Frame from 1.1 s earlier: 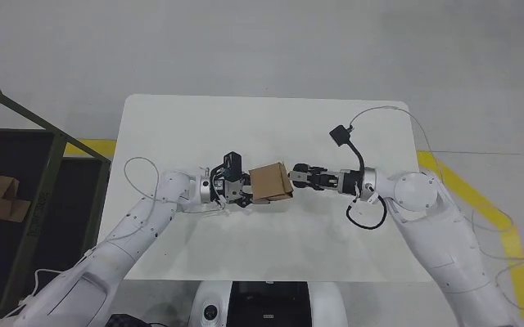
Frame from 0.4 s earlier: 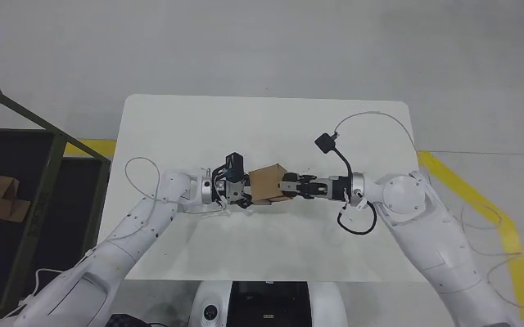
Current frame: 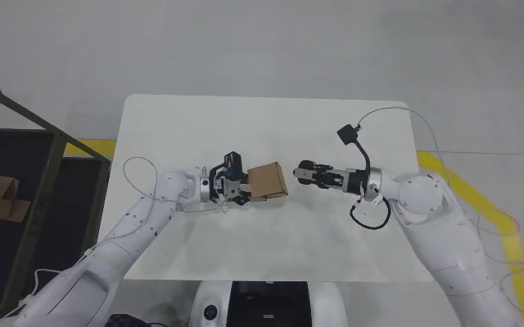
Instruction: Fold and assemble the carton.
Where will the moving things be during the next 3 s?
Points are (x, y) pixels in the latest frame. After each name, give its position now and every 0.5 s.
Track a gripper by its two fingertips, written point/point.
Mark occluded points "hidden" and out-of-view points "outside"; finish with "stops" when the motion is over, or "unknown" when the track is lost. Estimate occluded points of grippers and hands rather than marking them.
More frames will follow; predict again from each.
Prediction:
robot's left gripper: (263, 175)/(266, 199) (254, 172)/(260, 200) (250, 162)/(259, 205) (220, 133)/(238, 177) (178, 107)/(205, 135) (160, 97)/(188, 120) (158, 93)/(187, 116)
robot's right gripper: (293, 173)/(296, 171) (294, 177)/(299, 174) (298, 172)/(303, 167) (319, 156)/(331, 146) (351, 127)/(385, 115) (375, 103)/(423, 93) (375, 102)/(424, 93)

